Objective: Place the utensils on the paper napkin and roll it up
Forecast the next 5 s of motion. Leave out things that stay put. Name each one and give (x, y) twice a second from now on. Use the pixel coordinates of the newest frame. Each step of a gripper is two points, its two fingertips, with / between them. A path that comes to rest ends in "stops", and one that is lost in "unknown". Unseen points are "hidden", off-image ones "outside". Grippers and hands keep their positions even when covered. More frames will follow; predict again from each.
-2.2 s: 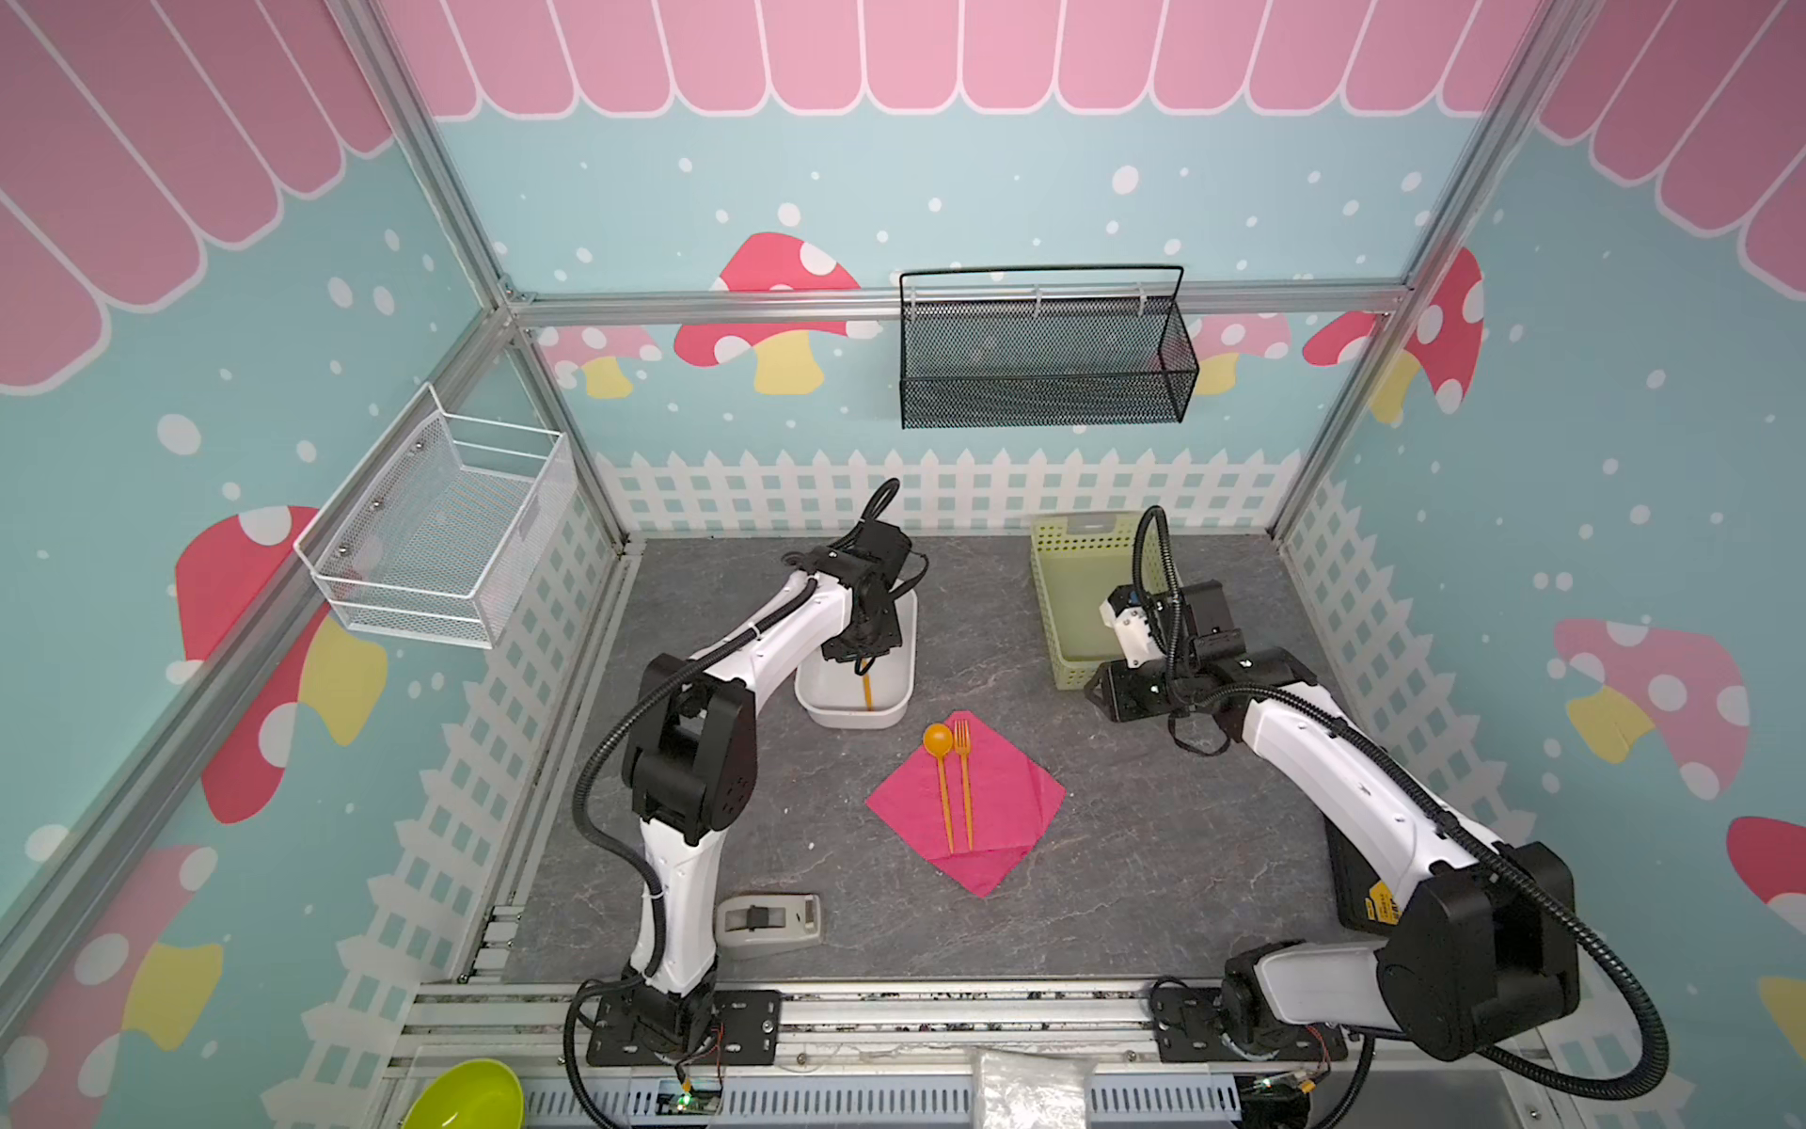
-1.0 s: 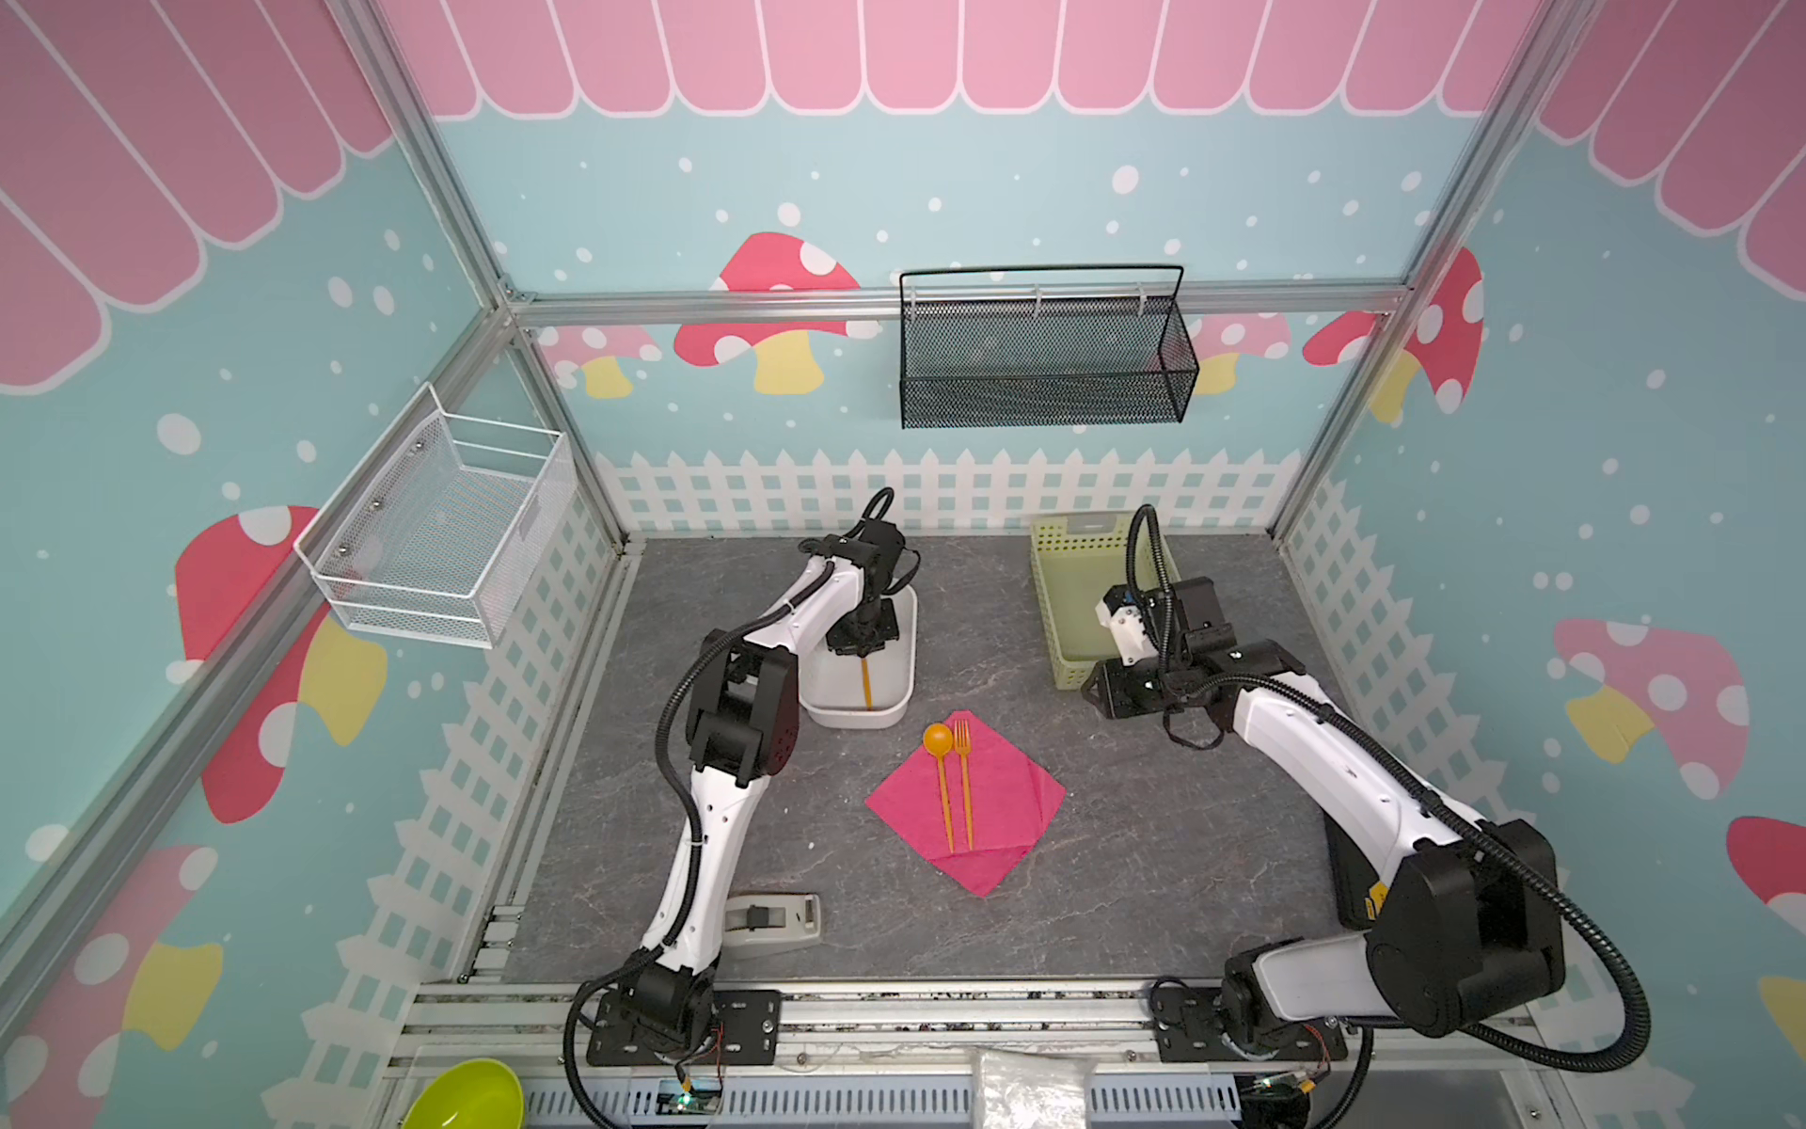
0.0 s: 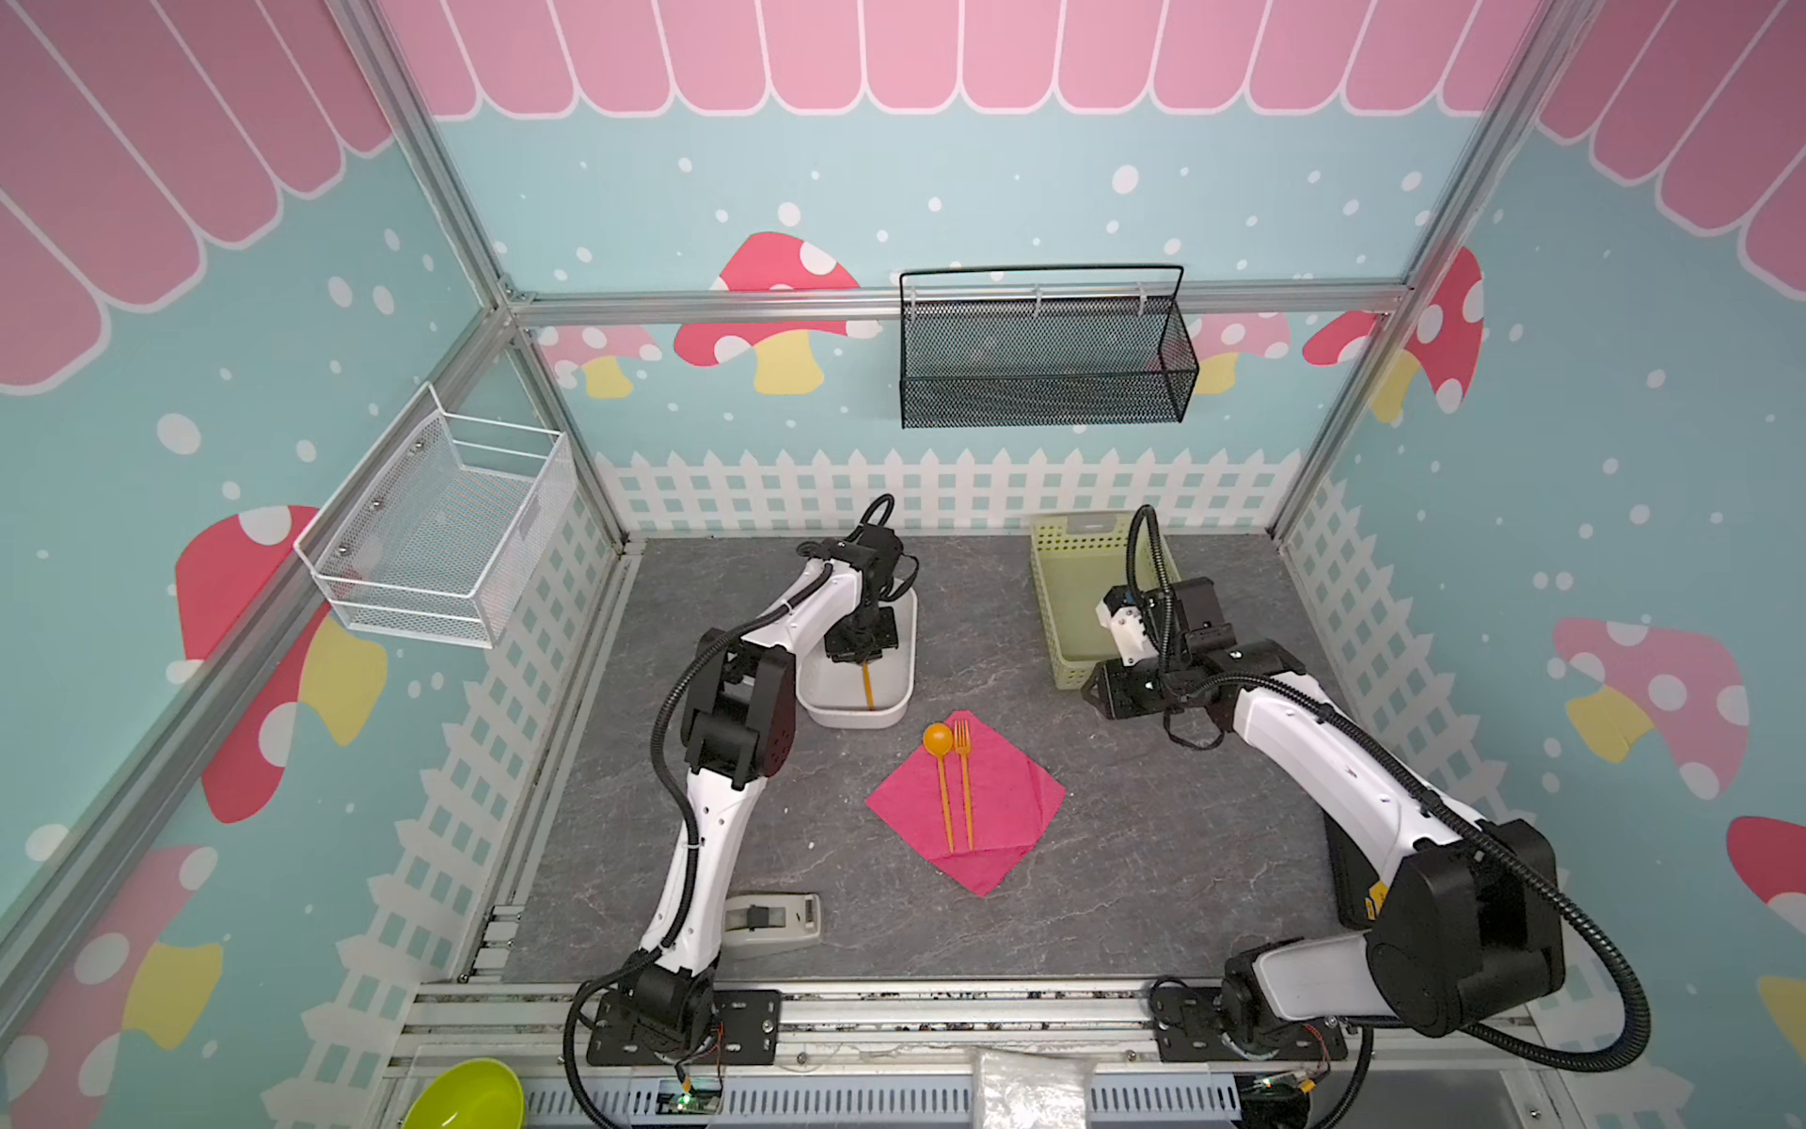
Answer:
yellow plastic knife: (863, 666) (863, 666) (861, 661) (865, 646) (917, 686) (974, 753) (990, 780) stops
robot's left gripper: (860, 661)/(866, 661) (861, 661)/(865, 661) (859, 652)/(863, 651) (858, 627)/(862, 627) (909, 667)/(913, 666) (971, 741)/(975, 741) (990, 765)/(995, 765) (983, 774)/(988, 774) stops
robot's right gripper: (1085, 692)/(1104, 689) (1085, 693)/(1105, 690) (1086, 689)/(1105, 686) (1092, 686)/(1112, 683) (1105, 677)/(1126, 674) (1112, 674)/(1133, 670) stops

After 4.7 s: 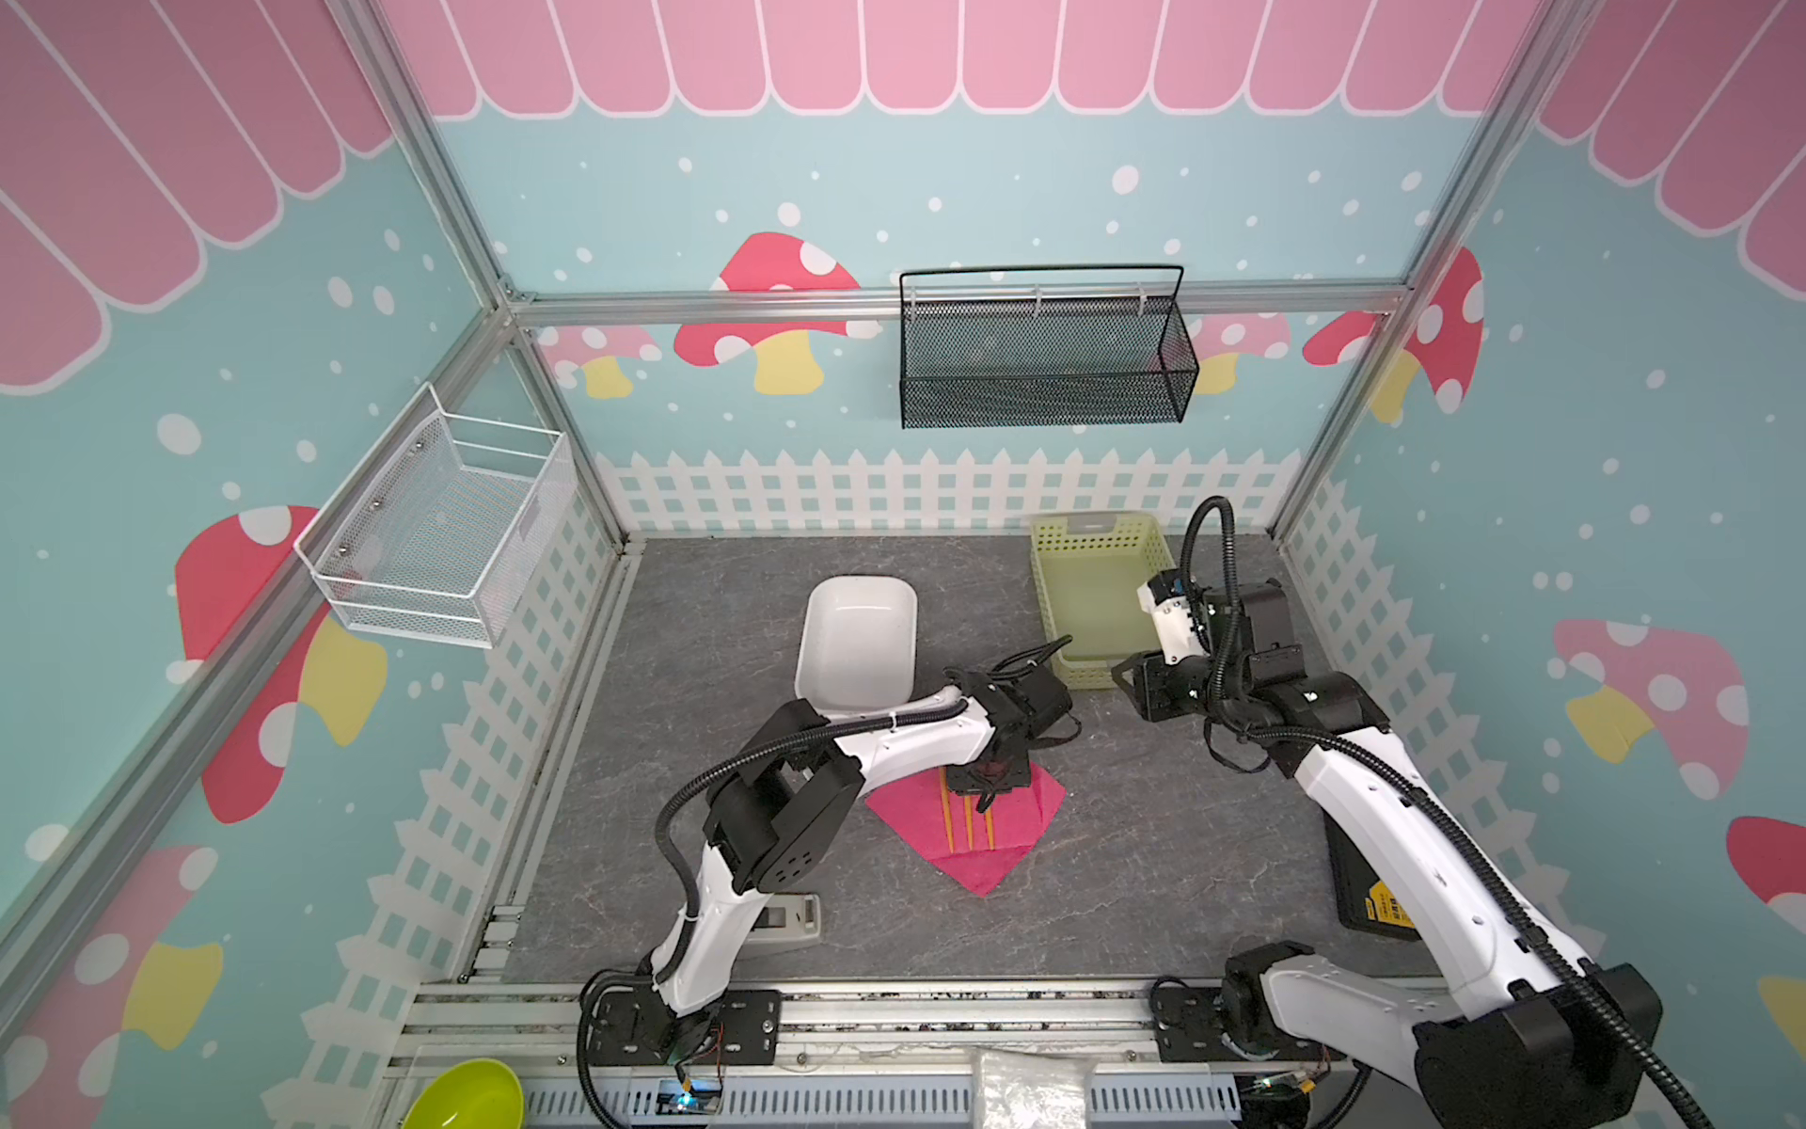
robot's left gripper: (980, 780)/(991, 780) (979, 763)/(993, 762) (939, 701)/(954, 700) (860, 677)/(874, 673) (815, 682)/(829, 677) (823, 701)/(838, 696) (876, 769)/(892, 765) (916, 806)/(926, 805) (934, 837)/(937, 837) stops
robot's right gripper: (1115, 672)/(1138, 668) (1111, 677)/(1135, 671) (1051, 729)/(1070, 720) (989, 832)/(1008, 787) (993, 917)/(988, 852) (983, 878)/(982, 816) (980, 855)/(983, 794) (980, 838)/(985, 780) (980, 819)/(990, 764) (987, 818)/(998, 763) (976, 761)/(1013, 718)

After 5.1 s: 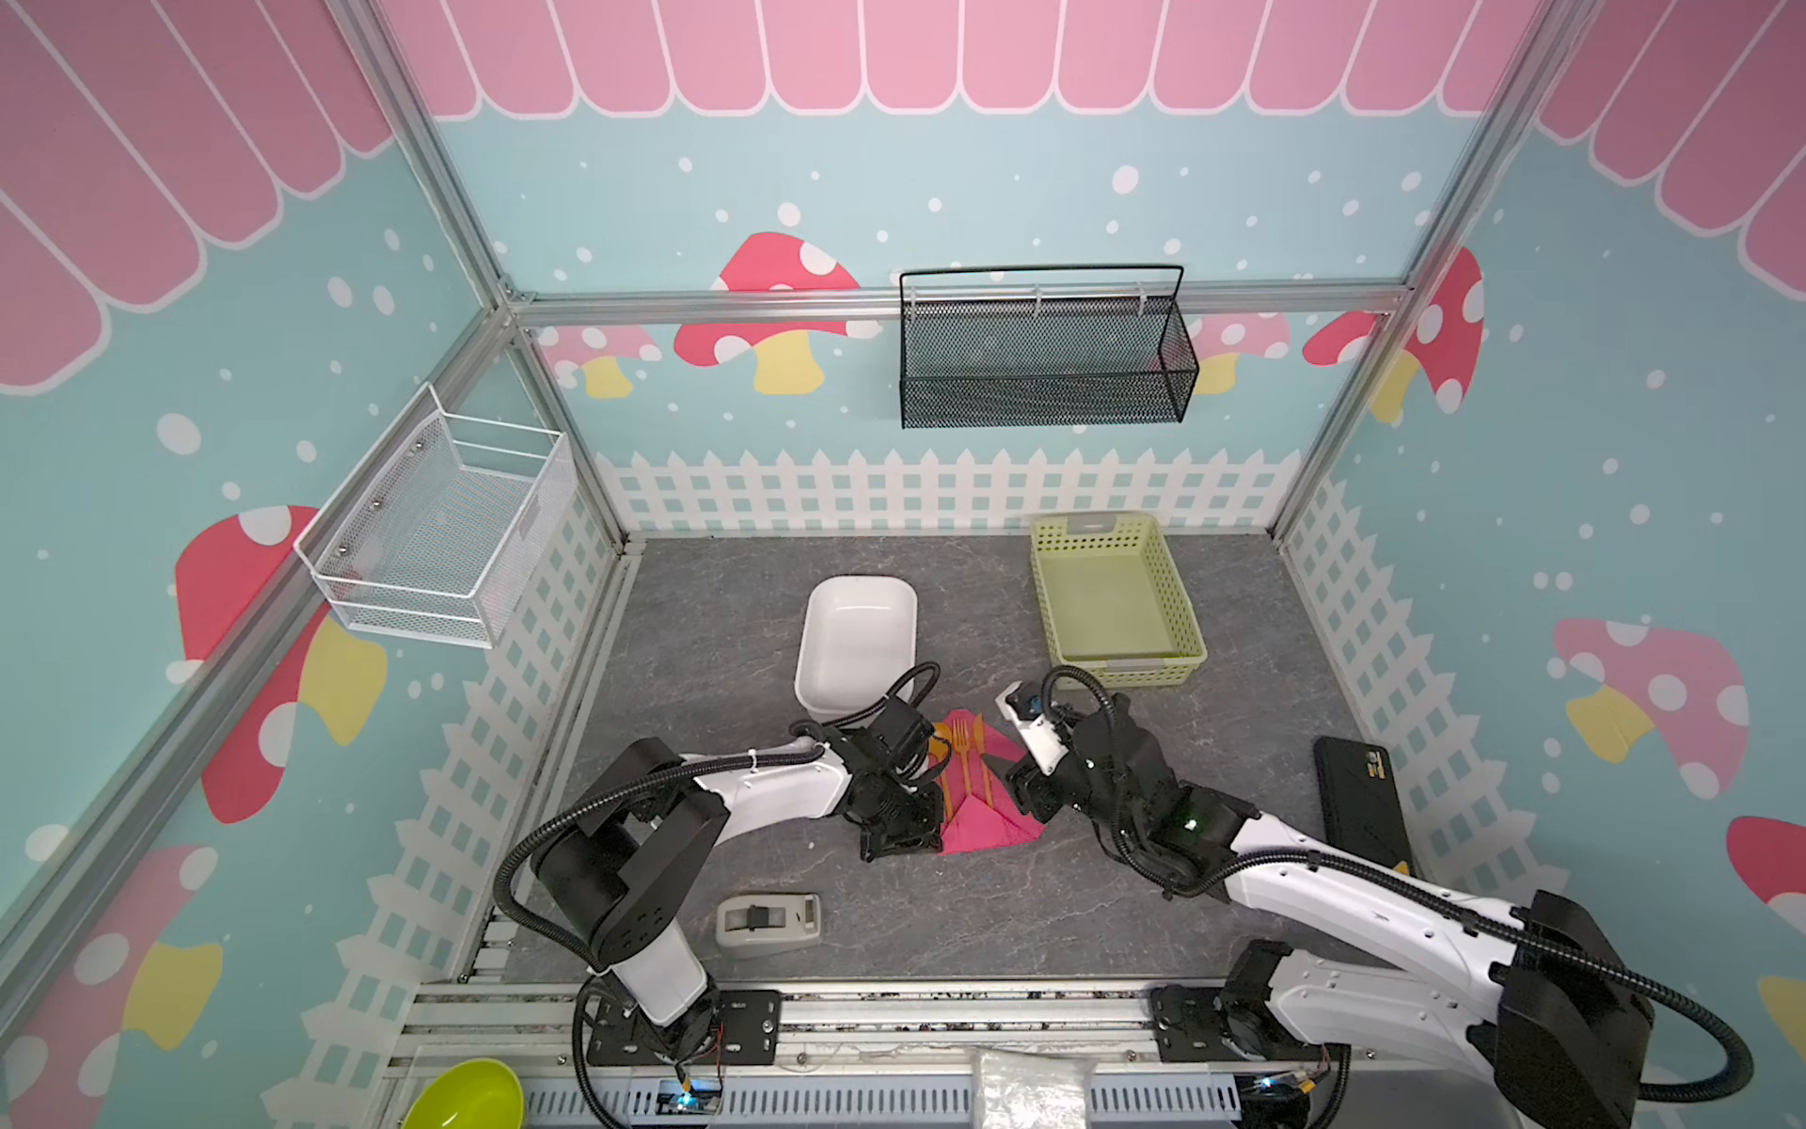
robot's left gripper: (938, 848)/(939, 848) (936, 847)/(938, 846) (936, 847)/(938, 846) (937, 842)/(939, 842) (968, 812)/(971, 812) stops
robot's right gripper: (983, 757)/(1020, 722) (1002, 809)/(1010, 806) (1012, 829)/(1019, 829) (1012, 832)/(1018, 832) (1010, 841)/(1015, 842) (1010, 830)/(1017, 831) (1043, 778)/(1057, 781) (1051, 781)/(1074, 786) (1037, 773)/(1058, 778) (1032, 792)/(1050, 796) (1034, 798)/(1045, 802)

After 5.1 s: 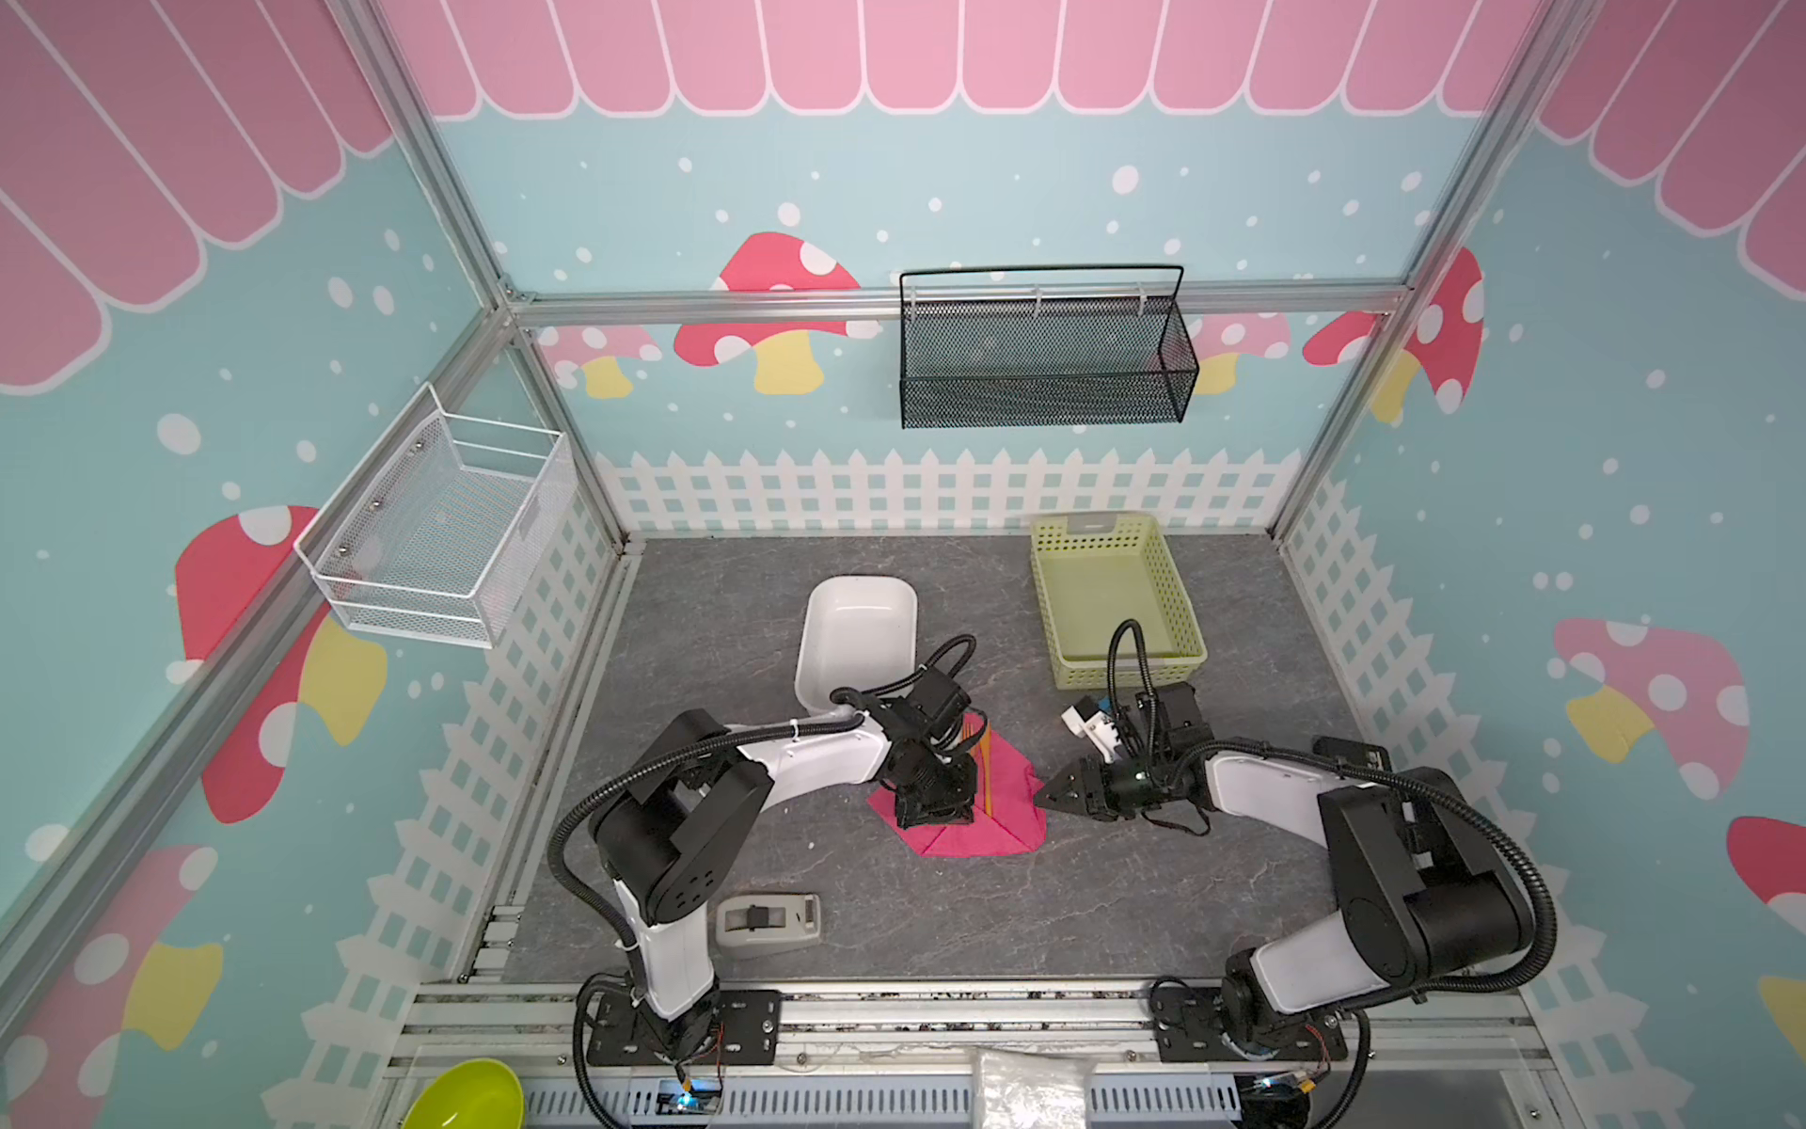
robot's left gripper: (969, 820)/(970, 819) (969, 820)/(970, 819) (971, 815)/(971, 815) (976, 812)/(977, 811) (977, 811)/(978, 811) (975, 806)/(975, 805) (939, 813)/(939, 813) (924, 824)/(924, 824) stops
robot's right gripper: (1035, 800)/(1045, 803) (1038, 800)/(1049, 804) (1048, 792)/(1049, 792) (1047, 772)/(1048, 773) (1010, 771)/(1011, 771) (987, 775)/(987, 775) (969, 780)/(970, 780) (959, 783)/(960, 784) (949, 784)/(950, 784) stops

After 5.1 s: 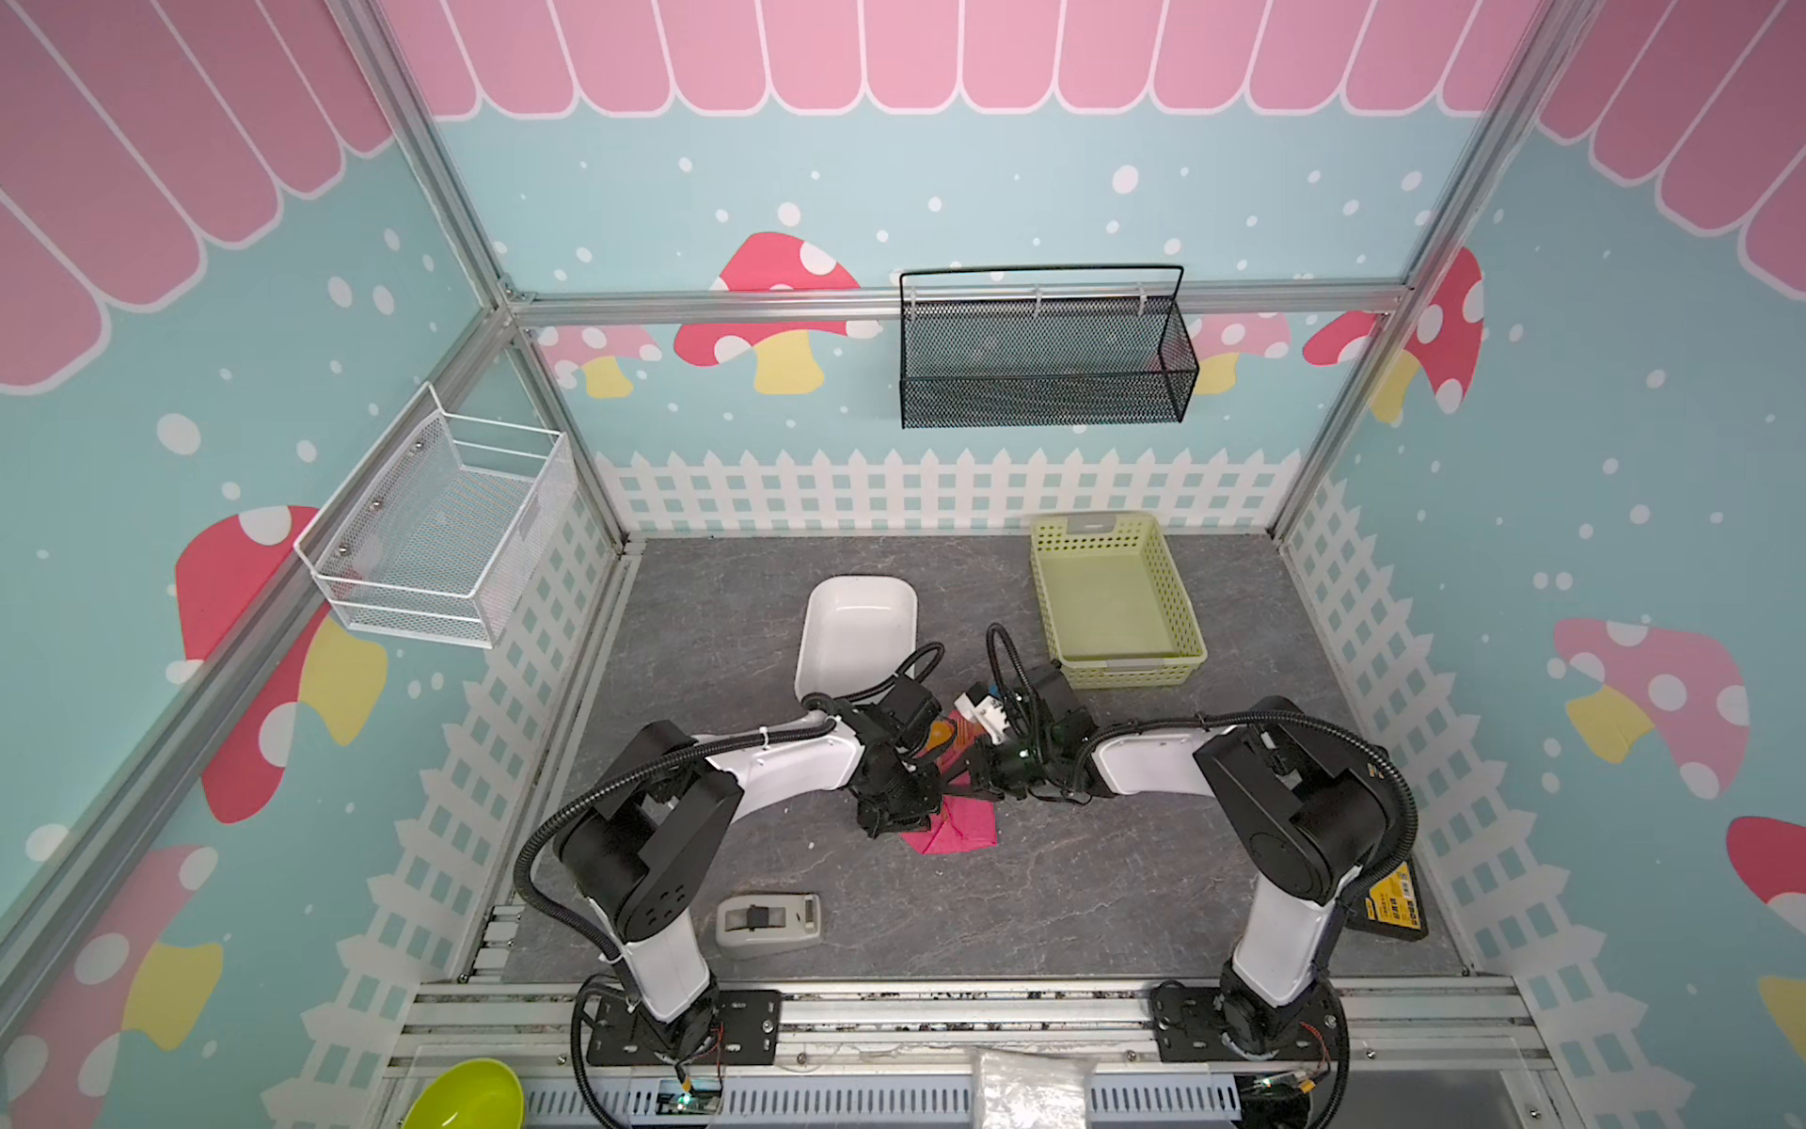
robot's left gripper: (927, 827)/(928, 827) (931, 828)/(931, 828) (931, 828)/(932, 828) (921, 803)/(922, 803) (917, 799)/(918, 798) (925, 791)/(926, 791) (923, 795)/(924, 794) (924, 795)/(925, 794) (926, 793)/(927, 793) (949, 783)/(950, 783) (944, 797)/(945, 797)

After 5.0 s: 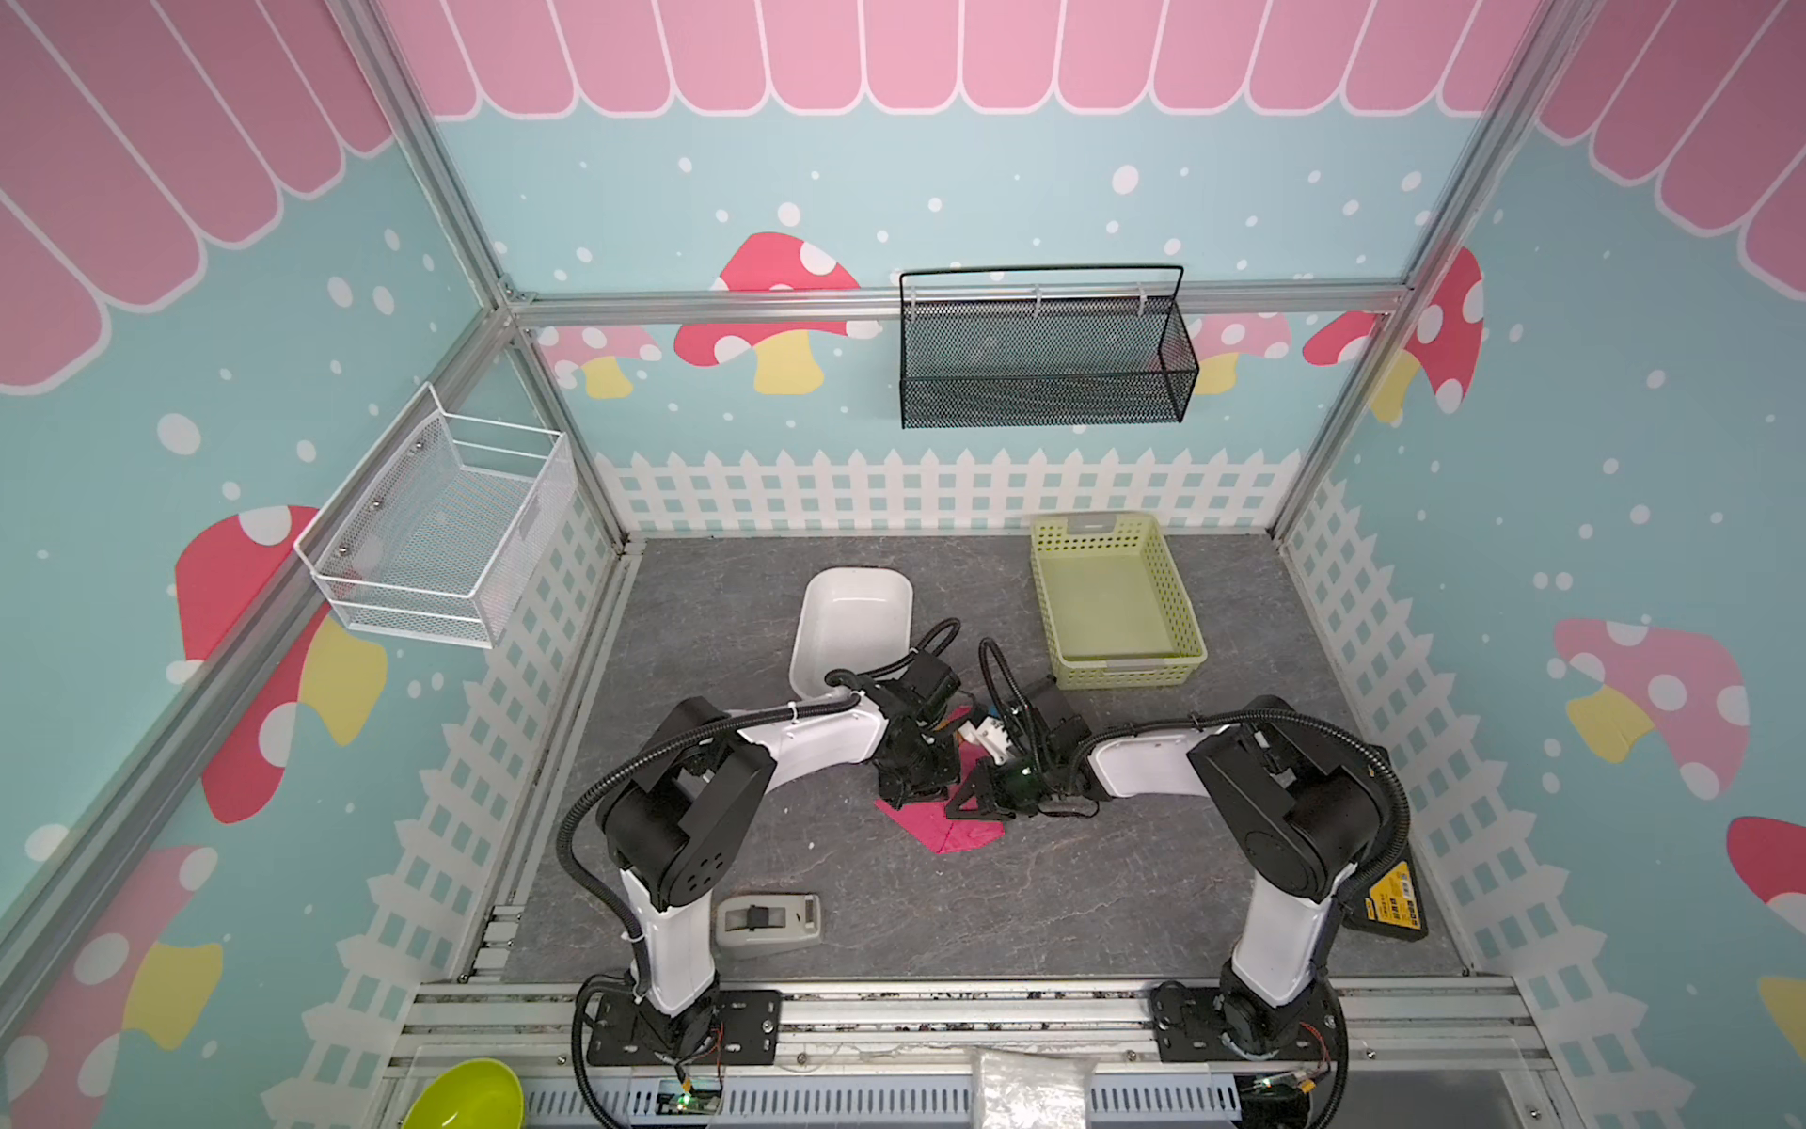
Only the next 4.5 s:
robot's right gripper: (947, 812)/(950, 812) (991, 782)/(993, 783) (986, 811)/(988, 812) (1001, 822)/(1002, 823) (989, 810)/(991, 810) (983, 840)/(985, 841) (984, 842)/(986, 842) (988, 816)/(989, 816) (994, 825)/(996, 825) (995, 778)/(996, 778)

